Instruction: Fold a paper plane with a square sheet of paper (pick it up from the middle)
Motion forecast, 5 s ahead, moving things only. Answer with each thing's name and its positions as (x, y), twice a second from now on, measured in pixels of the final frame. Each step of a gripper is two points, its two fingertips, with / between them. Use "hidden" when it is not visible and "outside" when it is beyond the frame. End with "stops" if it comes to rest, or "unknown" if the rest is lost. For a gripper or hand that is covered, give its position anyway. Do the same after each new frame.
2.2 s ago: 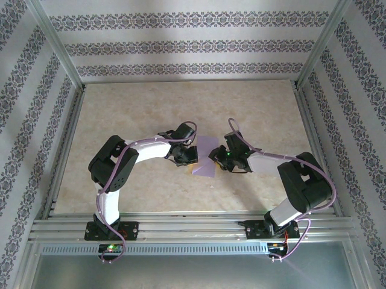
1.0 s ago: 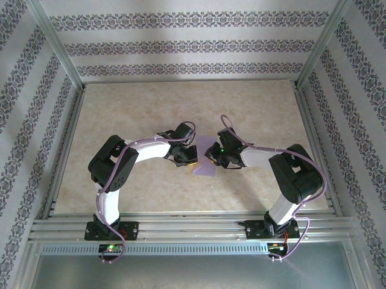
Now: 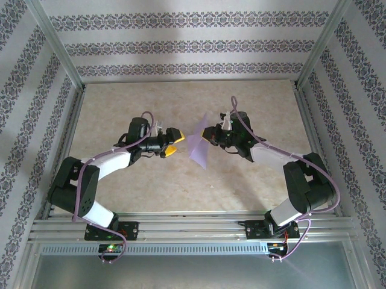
purple folded paper: (199, 141) (196, 136) (193, 130) (191, 131) (176, 131) (161, 132) (165, 143) (167, 148) (167, 148) (173, 149) (185, 154)
robot's left gripper: (176, 148)/(184, 137) (188, 142)/(191, 133) (188, 137)/(190, 133) (188, 136)/(189, 135) (174, 133)/(175, 133) (158, 133)/(160, 133) (173, 146)/(180, 150) (152, 142)/(167, 138) (137, 155)/(152, 143) (145, 153)/(159, 141) (159, 161)/(173, 150)
robot's right gripper: (201, 135)/(201, 135) (194, 127)/(194, 127) (196, 127)/(196, 127) (197, 128)/(197, 129) (218, 129)/(224, 136) (238, 133)/(250, 141) (240, 137)/(252, 146) (202, 148)/(210, 151) (169, 151)/(175, 153) (182, 156)/(188, 158) (196, 157)/(201, 159)

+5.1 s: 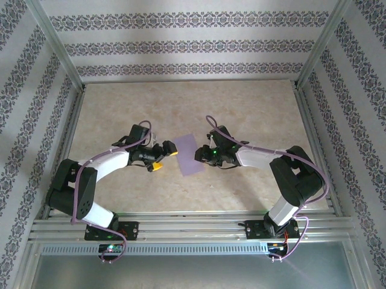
robot's left gripper: (163, 164)/(177, 153) (174, 169)/(183, 161) (178, 168)/(184, 164) (181, 168)/(185, 165) (183, 163)/(186, 160) (182, 160)/(184, 158) (184, 158)/(184, 158) (184, 157)/(184, 157) (184, 156)/(184, 156) (178, 157)/(181, 154) (173, 143)/(177, 139)
robot's right gripper: (196, 158)/(201, 160) (196, 161)/(201, 163) (196, 160)/(201, 163) (196, 160)/(201, 163) (196, 160)/(200, 163) (196, 160)/(200, 163) (194, 150)/(204, 151) (183, 166)/(192, 155) (185, 166)/(191, 157) (188, 163)/(188, 163) (182, 171)/(182, 171)

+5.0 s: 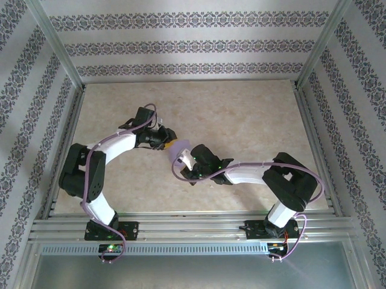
robot's left gripper: (173, 143)/(177, 140) (177, 150)/(178, 149) (176, 153)/(178, 153) (177, 153)/(178, 153) (177, 153)/(178, 153) (178, 153)/(178, 153) (177, 151)/(179, 150) (170, 156)/(171, 155) (177, 159)/(178, 158) (176, 162)/(177, 161) (175, 163)/(176, 162)

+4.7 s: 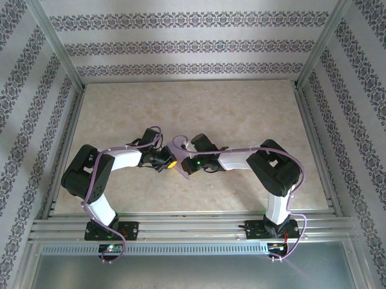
robot's right gripper: (183, 166)/(184, 166) (183, 166)/(183, 166) (183, 166)/(183, 166) (185, 162)/(188, 161) (183, 161)/(184, 161) (181, 170)/(181, 170) (181, 173)/(181, 173) (181, 174)/(182, 174) (185, 180)/(185, 180) (183, 171)/(183, 171) (183, 174)/(183, 174)

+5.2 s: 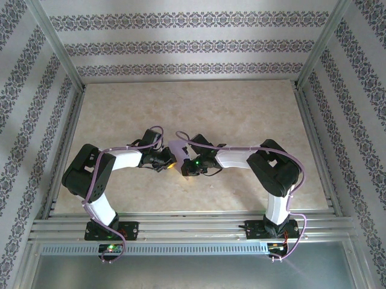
robot's left gripper: (175, 163)/(176, 163) (177, 166)/(178, 166) (170, 161)/(171, 161) (154, 150)/(156, 149) (163, 163)/(168, 158) (170, 164)/(173, 160) (174, 161)/(177, 158) (169, 159)/(173, 156) (167, 165)/(172, 161) (169, 165)/(172, 162) (172, 161)/(174, 159)
robot's right gripper: (183, 174)/(183, 174) (183, 174)/(183, 174) (184, 173)/(184, 173) (185, 173)/(185, 173) (183, 156)/(187, 156) (184, 156)/(187, 156) (181, 165)/(183, 165) (185, 164)/(187, 165) stops

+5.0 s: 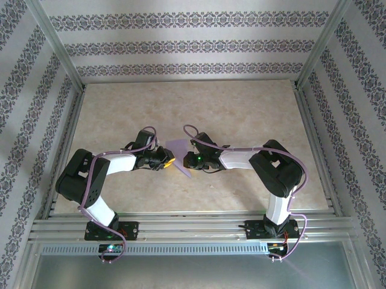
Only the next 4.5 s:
purple folded paper: (179, 155) (179, 155) (183, 151) (186, 148) (184, 148) stops
robot's left gripper: (172, 161)/(174, 159) (173, 160)/(175, 158) (175, 156)/(176, 155) (184, 150)/(185, 149) (179, 154)/(180, 153) (179, 154)/(180, 153) (180, 154)/(181, 153) (174, 153)/(178, 149) (164, 155)/(169, 149) (176, 157)/(179, 154)
robot's right gripper: (185, 164)/(187, 164) (185, 164)/(188, 164) (192, 153)/(200, 154) (201, 153)/(216, 149) (190, 162)/(197, 158) (187, 164)/(193, 159) (187, 161)/(193, 157) (189, 161)/(191, 160) (189, 162)/(191, 162) (189, 163)/(190, 163)

